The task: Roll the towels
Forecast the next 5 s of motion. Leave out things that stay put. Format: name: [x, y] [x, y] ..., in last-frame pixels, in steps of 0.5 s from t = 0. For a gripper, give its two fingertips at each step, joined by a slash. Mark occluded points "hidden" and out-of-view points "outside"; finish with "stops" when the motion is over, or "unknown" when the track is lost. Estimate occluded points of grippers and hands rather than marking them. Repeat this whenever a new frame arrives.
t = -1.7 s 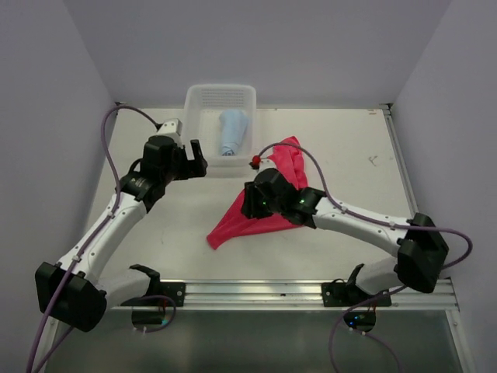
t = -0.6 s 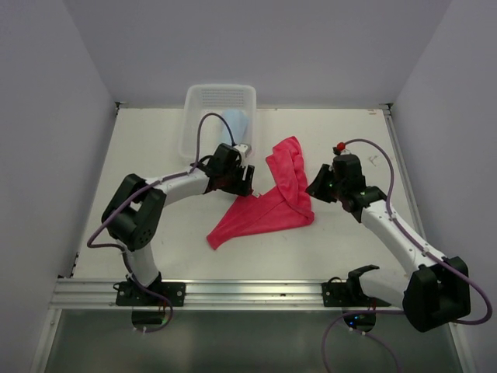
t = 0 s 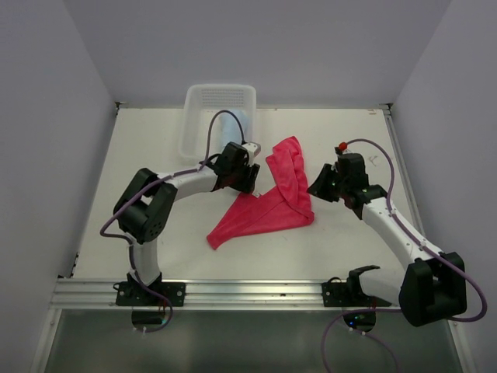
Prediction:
red towel: [269, 200] [269, 200] [268, 200] [255, 196] [241, 198] [237, 199] [234, 199] [231, 200] [228, 202] [233, 205] [249, 214]
robot's left gripper: [242, 183]/[254, 188] [245, 186]/[251, 190] [247, 188]/[247, 188] [235, 180]/[235, 180] [226, 184]/[226, 184] [224, 183]/[224, 183] [218, 181]/[218, 181] [213, 180]/[213, 180] [219, 187]/[219, 187] [215, 180]/[215, 180] [209, 192]/[209, 192]
robot's right gripper: [308, 190]/[311, 191] [309, 190]/[312, 191] [310, 190]/[312, 191] [295, 189]/[302, 190] [257, 186]/[265, 185] [253, 202]/[257, 202] [263, 210]/[263, 210] [273, 210]/[276, 210] [239, 201]/[248, 199] [241, 209]/[241, 209] [288, 236]/[288, 236]

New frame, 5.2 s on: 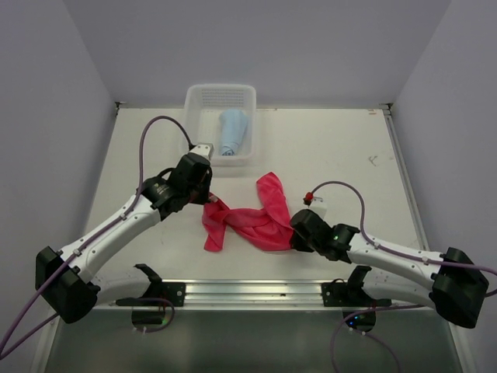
robot's left gripper: [207, 193]/[207, 193] [210, 197]/[210, 197] [210, 195]/[210, 195] [200, 185]/[200, 185] [207, 185]/[207, 185] [207, 187]/[207, 187] [208, 188]/[208, 188] [199, 184]/[199, 184] [187, 177]/[187, 177] [196, 182]/[196, 182] [196, 185]/[196, 185]
robot's right gripper: [290, 240]/[296, 241] [273, 201]/[287, 202] [273, 204]/[274, 204] [301, 177]/[301, 177] [272, 201]/[284, 201] [261, 204]/[273, 204] [267, 206]/[267, 206] [292, 190]/[293, 190] [324, 230]/[326, 231] [311, 215]/[324, 218] [298, 207]/[310, 208]

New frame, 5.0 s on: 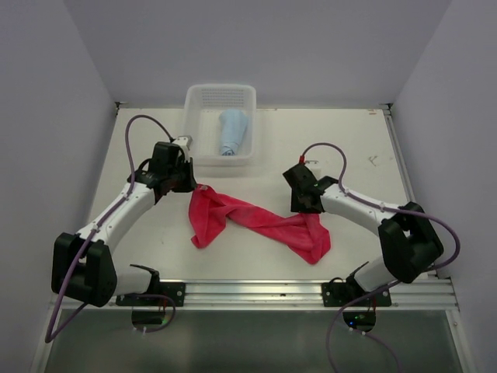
red towel: [258, 223] [253, 211] [249, 198] [253, 202] [256, 205] [256, 205] [256, 205] [256, 205] [254, 204] [248, 204] [242, 203]
robot's left gripper: [196, 185]/[196, 185] [196, 185]/[196, 185] [182, 174]/[182, 174] [178, 181]/[178, 181] [183, 189]/[183, 189] stops
robot's right gripper: [299, 208]/[310, 208] [305, 205]/[305, 205] [327, 164]/[327, 164] [331, 194]/[341, 195] [327, 198]/[337, 200] [314, 185]/[325, 188] [314, 189]/[319, 189] [314, 192]/[315, 192] [306, 175]/[307, 175] [295, 209]/[302, 208] [290, 183]/[299, 182]

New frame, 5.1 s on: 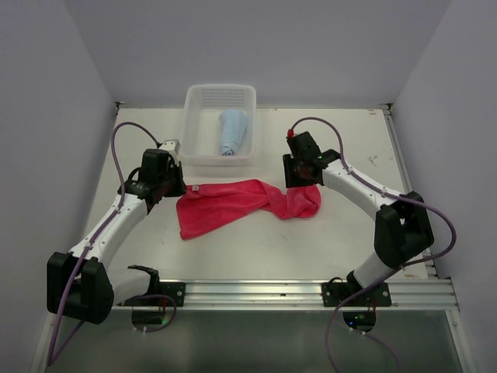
red towel: [241, 203] [242, 204] [242, 206] [233, 213] stops
robot's left gripper: [186, 187]/[186, 187] [187, 187]/[187, 187] [188, 187]/[188, 187] [171, 187]/[171, 187] [158, 187]/[158, 187] [164, 187]/[164, 187] [168, 186]/[168, 186] [170, 186]/[170, 186] stops
robot's right gripper: [288, 185]/[297, 184] [291, 195]/[292, 195] [306, 208]/[306, 208] [322, 217]/[322, 217] [318, 226]/[318, 226] [310, 226]/[319, 227] [298, 208]/[307, 208] [295, 209]/[302, 209] [294, 210]/[301, 209] [295, 213]/[302, 213] [296, 215]/[304, 215]

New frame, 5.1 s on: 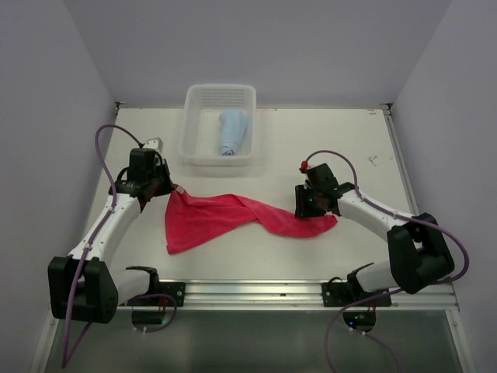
red towel: [232, 217] [232, 217] [232, 217] [234, 216] [233, 217] [233, 217] [233, 217] [233, 217] [233, 217] [235, 215] [243, 204]
robot's left gripper: [173, 185]/[173, 185] [173, 185]/[173, 185] [174, 185]/[174, 185] [174, 185]/[174, 185] [175, 185]/[175, 185] [175, 185]/[175, 185] [176, 185]/[176, 185] [176, 185]/[176, 185] [176, 185]/[176, 185] [173, 185]/[173, 185] [158, 172]/[158, 172]
robot's right gripper: [296, 215]/[304, 215] [300, 215]/[301, 215] [303, 212]/[303, 212] [306, 204]/[306, 204] [294, 221]/[296, 221] [290, 220]/[297, 219] [289, 217]/[297, 217] [289, 213]/[297, 213] [295, 215]/[297, 215] [302, 200]/[302, 200] [331, 168]/[332, 168]

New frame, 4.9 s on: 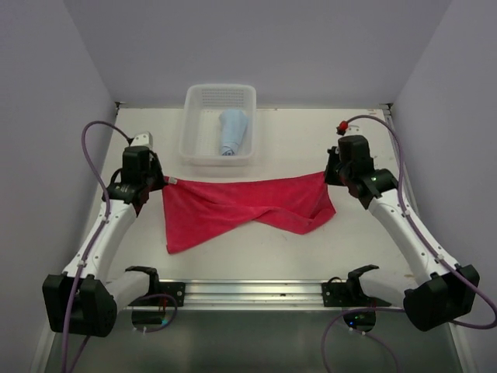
red towel: [243, 206] [244, 199] [245, 192] [245, 197] [246, 195] [248, 190] [248, 190] [249, 187] [249, 183] [250, 174] [245, 202]
robot's left gripper: [162, 177]/[162, 177] [147, 156]/[147, 156] [135, 163]/[135, 163] [128, 166]/[128, 166] [142, 161]/[142, 161] [155, 150]/[155, 150] [161, 154]/[161, 154] [161, 152]/[161, 152] [152, 142]/[152, 142] [138, 155]/[138, 155] [140, 157]/[140, 157]
robot's right gripper: [327, 173]/[327, 173] [348, 158]/[348, 158] [365, 168]/[365, 168] [369, 176]/[369, 176] [350, 168]/[350, 168] [342, 153]/[342, 153] [338, 152]/[338, 152] [341, 150]/[341, 150] [350, 144]/[350, 144] [363, 158]/[363, 158] [358, 168]/[358, 168]

